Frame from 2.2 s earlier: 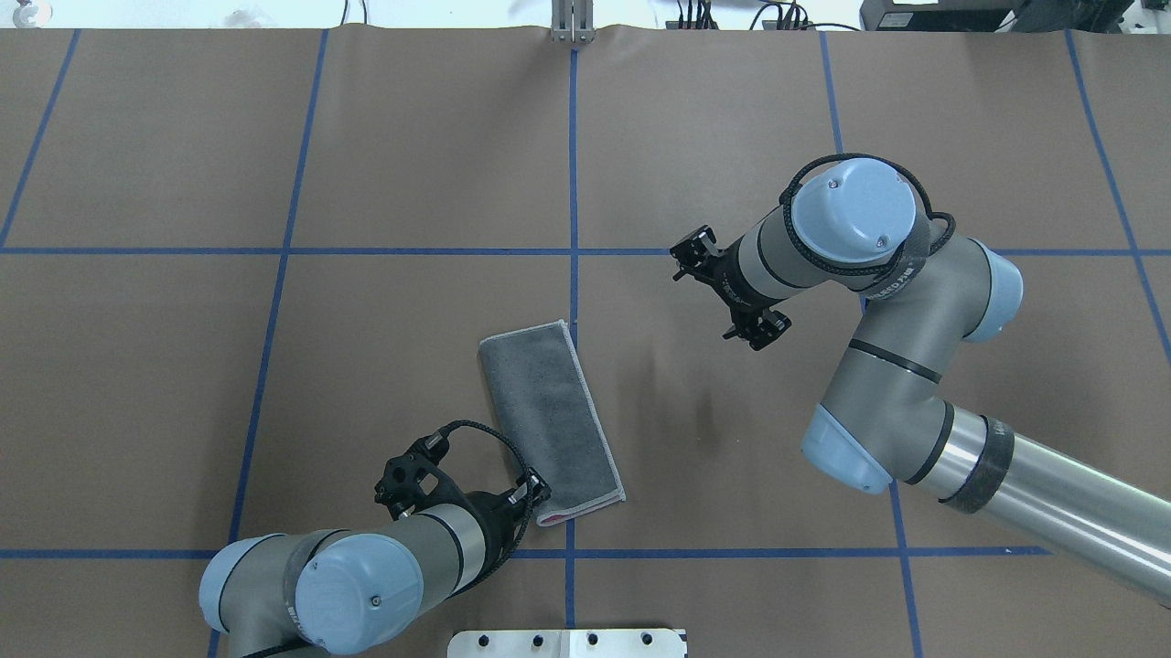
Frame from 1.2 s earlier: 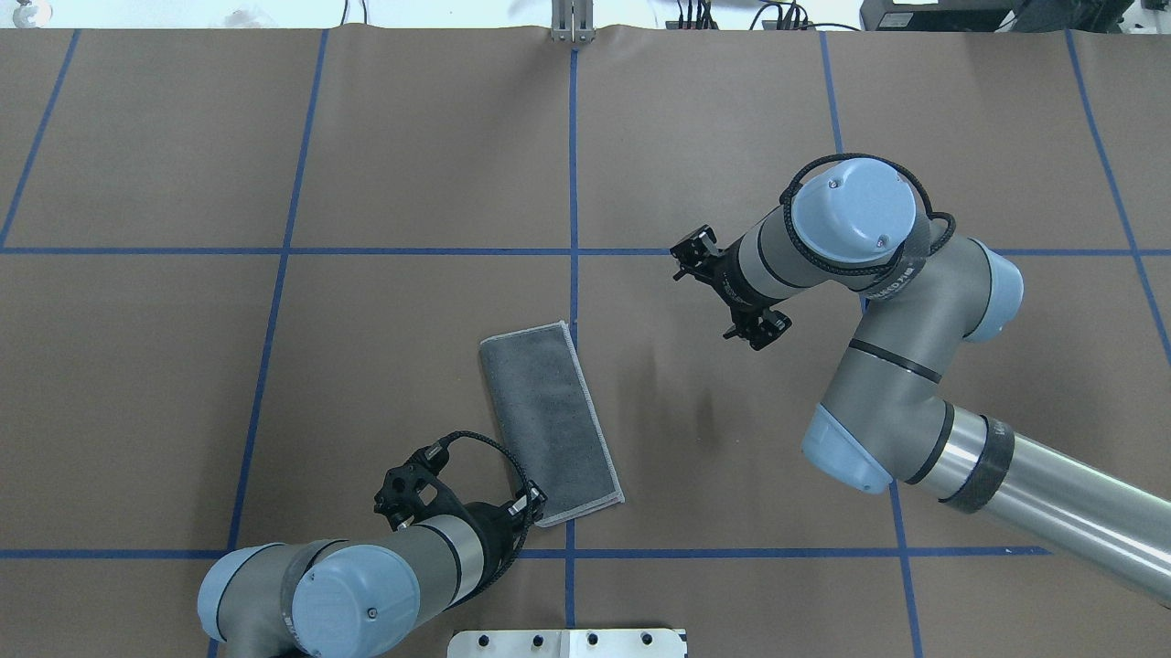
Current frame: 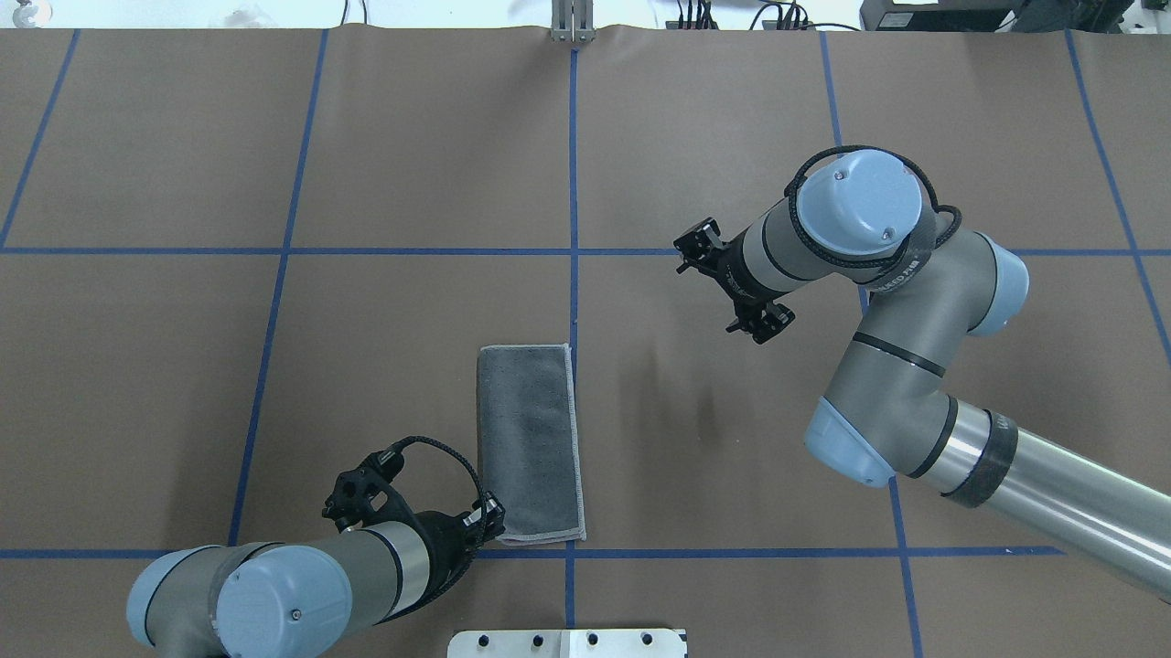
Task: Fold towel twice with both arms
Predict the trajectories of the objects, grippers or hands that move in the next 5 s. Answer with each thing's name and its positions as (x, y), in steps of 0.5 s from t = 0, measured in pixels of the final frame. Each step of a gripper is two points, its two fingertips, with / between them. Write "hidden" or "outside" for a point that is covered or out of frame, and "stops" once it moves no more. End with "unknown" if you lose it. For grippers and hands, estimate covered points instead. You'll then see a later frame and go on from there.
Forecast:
gray towel with pink lining: (529, 442) (529, 431) (531, 410) (539, 391) (547, 373) (553, 353) (554, 332) (555, 313) (556, 300) (557, 284) (556, 281)
robot's left gripper: (499, 525)/(499, 524) (510, 487)/(510, 487) (524, 433)/(524, 432) (536, 378)/(536, 377) (549, 342)/(550, 341) (569, 306)/(569, 306) (556, 282)/(556, 281) (565, 261)/(565, 261) (565, 249)/(565, 248) (566, 232)/(577, 218) (554, 210)/(591, 158)
robot's right gripper: (685, 271)/(730, 324) (685, 271)/(730, 324) (686, 272)/(731, 325) (686, 272)/(732, 325) (687, 273)/(732, 326) (688, 273)/(733, 326) (687, 275)/(732, 327) (684, 279)/(729, 332) (681, 286)/(727, 338) (685, 290)/(731, 341) (686, 295)/(732, 346)

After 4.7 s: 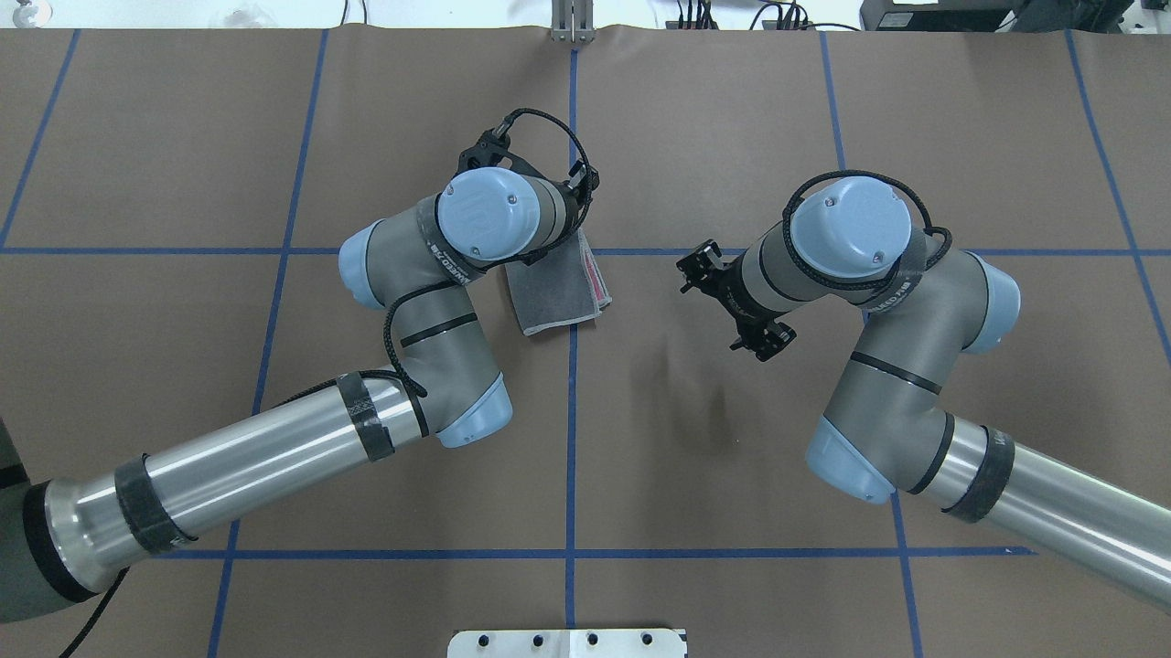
robot's left gripper: (562, 226)/(585, 197) (550, 197)/(588, 141) (527, 195)/(566, 138) (477, 214)/(516, 158) stops
robot's right gripper: (689, 291)/(734, 342) (675, 295)/(721, 346) (625, 284)/(671, 334) (586, 287)/(627, 338) (573, 288)/(608, 335) (578, 294)/(607, 333) (582, 299)/(604, 328) (591, 312)/(592, 314) (592, 300)/(592, 300) (600, 278)/(600, 278) (606, 261)/(606, 262)

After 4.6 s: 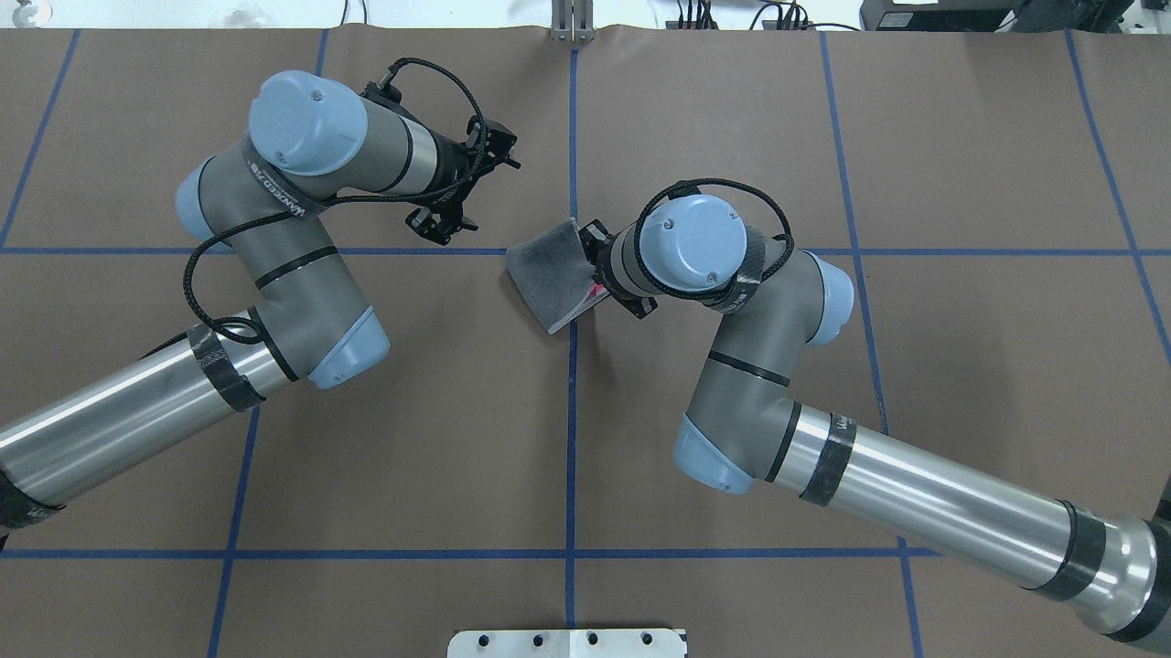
robot's left gripper: (474, 222)/(513, 166) (475, 222)/(514, 166) (475, 222)/(514, 166) (474, 224)/(513, 168) (488, 216)/(525, 158) (515, 218)/(550, 161) (531, 232)/(561, 179) (531, 244)/(561, 194) (531, 246)/(561, 197) (526, 244)/(556, 195) (518, 246)/(548, 198)
robot's right gripper: (601, 276)/(601, 276) (606, 260)/(607, 261) (607, 253)/(607, 254) (607, 252)/(610, 255) (597, 234)/(624, 269) (629, 210)/(660, 252) (677, 197)/(718, 248) (684, 195)/(726, 246) stops

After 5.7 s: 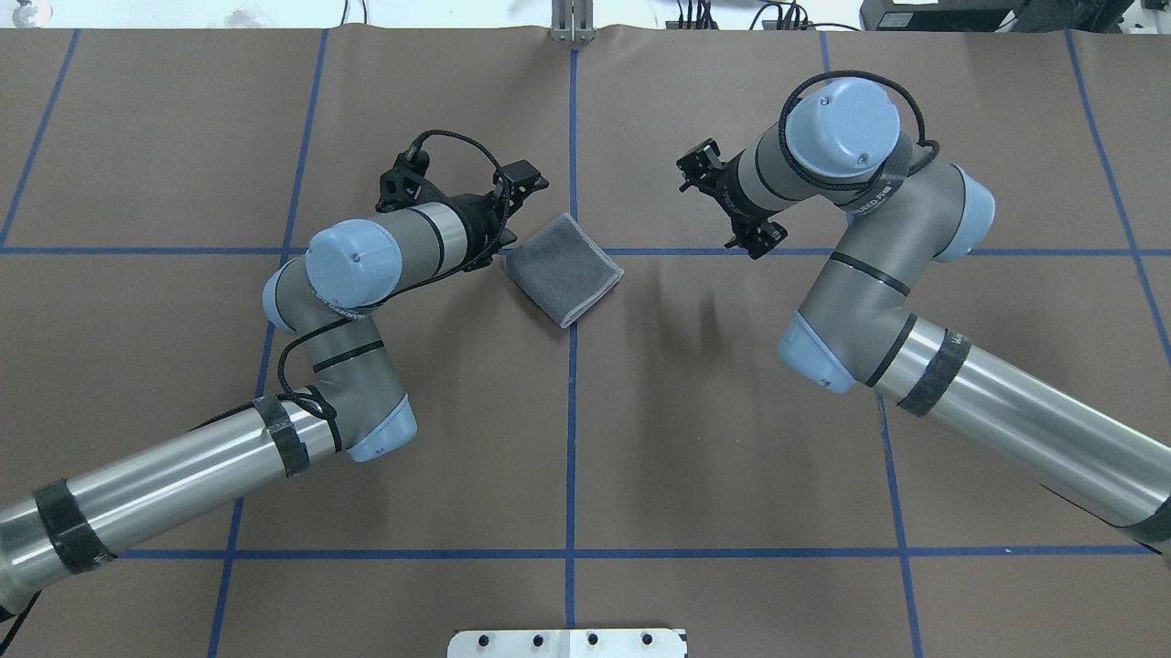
robot's left gripper: (513, 233)/(543, 183) (530, 205)/(559, 153) (556, 199)/(588, 147) (551, 200)/(583, 149) (500, 135)/(538, 83) (315, 77)/(364, 35) (63, 102)/(127, 104) outside outside outside outside
robot's right gripper: (687, 190)/(729, 241) (696, 184)/(737, 236) (711, 180)/(753, 231) (710, 179)/(753, 231) (728, 162)/(772, 212) (821, 128)/(876, 167) (965, 144)/(1031, 157) (1078, 183)/(1145, 178) (1138, 199)/outside (1159, 203)/outside (1169, 214)/outside

